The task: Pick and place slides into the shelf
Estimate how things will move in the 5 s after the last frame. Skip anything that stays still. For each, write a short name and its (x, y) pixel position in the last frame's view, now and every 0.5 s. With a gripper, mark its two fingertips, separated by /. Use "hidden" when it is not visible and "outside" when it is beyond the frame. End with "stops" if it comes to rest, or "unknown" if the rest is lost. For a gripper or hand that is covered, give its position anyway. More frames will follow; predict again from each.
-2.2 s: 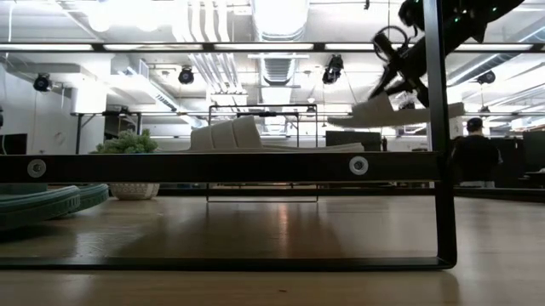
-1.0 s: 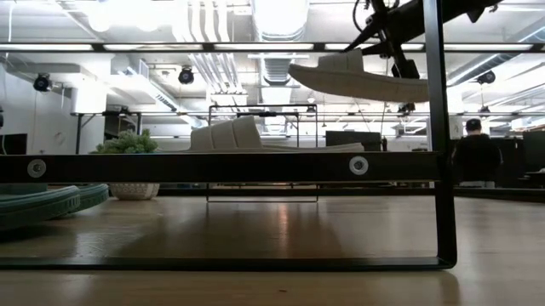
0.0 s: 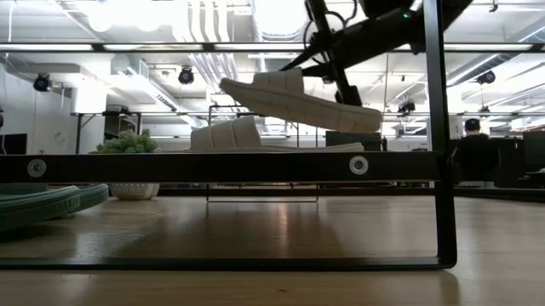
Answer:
white slide sandal: (300, 104) (269, 103) (255, 112) (257, 117) (261, 124) (261, 130) (257, 133) (254, 136) (259, 139) (265, 141) (272, 143)
robot's right gripper: (278, 76)/(278, 77) (246, 80)/(246, 81) (235, 92)/(235, 93) (236, 95)/(236, 95) (240, 107)/(240, 107) (240, 109)/(241, 110) (242, 117)/(243, 118) (230, 117)/(230, 118) (222, 122)/(223, 123) (230, 131)/(230, 131) (237, 142)/(237, 143)

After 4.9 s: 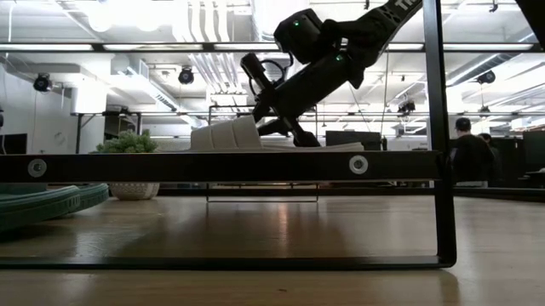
robot's right gripper: (236, 141)/(236, 141) (237, 143)/(238, 144) (237, 143)/(239, 145) (235, 139)/(243, 149) (234, 137)/(244, 150) (233, 135)/(244, 149) (244, 128)/(257, 139) (257, 135)/(273, 146) (264, 123)/(281, 135) (276, 94)/(291, 106) (286, 69)/(299, 81)

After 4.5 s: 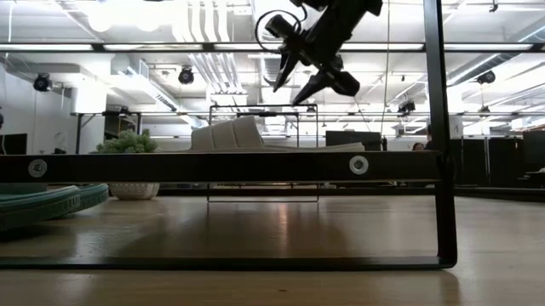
robot's left gripper: outside outside outside outside outside (153, 8)/(153, 8) (129, 17)/(129, 17) (108, 34)/(108, 34) (65, 39)/(65, 39) outside outside
robot's right gripper: (276, 94)/(291, 106) (286, 69)/(299, 81) (296, 54)/(304, 62) (298, 52)/(303, 56) (299, 52)/(303, 57) (299, 52)/(302, 56) (301, 47)/(305, 51) stops

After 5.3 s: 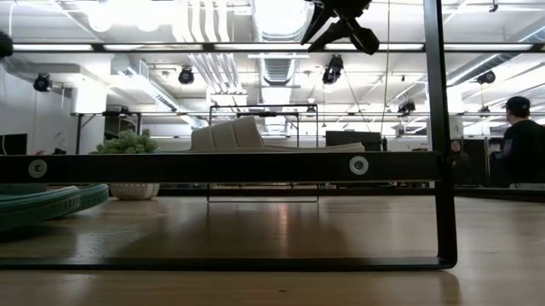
green slide sandal: (47, 194) (47, 194) (47, 194) (47, 194) (49, 193) (51, 193) (53, 192) (56, 189) (37, 155) (54, 117) (70, 79)
robot's left gripper: outside outside outside outside outside outside outside outside outside outside (52, 50)/(52, 50)
robot's right gripper: (303, 47)/(307, 51) (303, 47)/(307, 51) (302, 44)/(306, 49) (302, 43)/(306, 48) (302, 41)/(306, 46) (302, 42)/(306, 46) (302, 41)/(306, 46) (302, 39)/(306, 44) (302, 39)/(306, 44) (302, 40)/(306, 45) (292, 29)/(296, 35)

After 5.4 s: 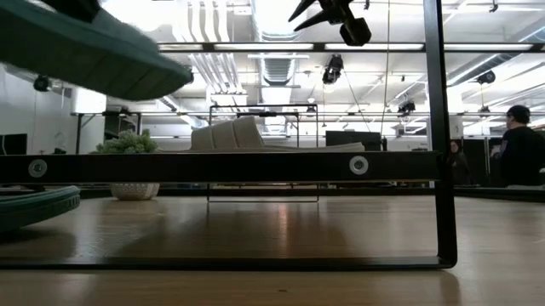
green slide sandal: (83, 49) (109, 20) (143, 11) (169, 6) (170, 7) (172, 7) (175, 4) (185, 3) (176, 12) (173, 17) (191, 24)
robot's left gripper: (105, 31)/(105, 31) (141, 0)/(141, 0) outside outside outside outside outside outside outside outside outside
robot's right gripper: (291, 24)/(294, 30) (281, 10)/(290, 28) outside/(284, 32) outside/(266, 26) outside/(251, 28) (243, 10)/(247, 24) (244, 18)/(245, 22) (244, 17)/(246, 21) (249, 26)/(250, 30) (247, 18)/(248, 22) (263, 20)/(264, 24)

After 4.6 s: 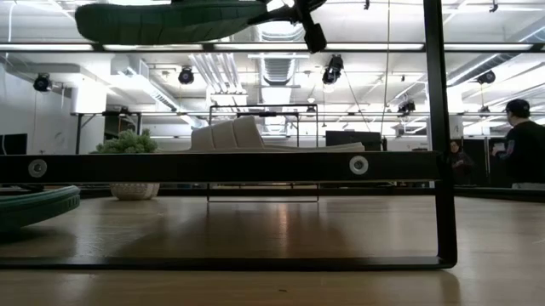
green slide sandal: (173, 18) (196, 25) (228, 20) (223, 22) (220, 26) (224, 40) (224, 78) (237, 111) (240, 127) (241, 135) (242, 138)
black metal shelf: (238, 158) (238, 158) (238, 158) (238, 158) (238, 158) (238, 158) (238, 158) (236, 158) (226, 157) stops
robot's right gripper: (247, 17)/(249, 21) (271, 20)/(273, 24) (298, 21)/(300, 25) (308, 15)/(309, 20) (314, 34)/(316, 39) (344, 42)/(346, 47) (345, 68)/(348, 74) (352, 116)/(355, 122) (341, 131)/(344, 136) (341, 144)/(347, 152) (338, 146)/(346, 158)

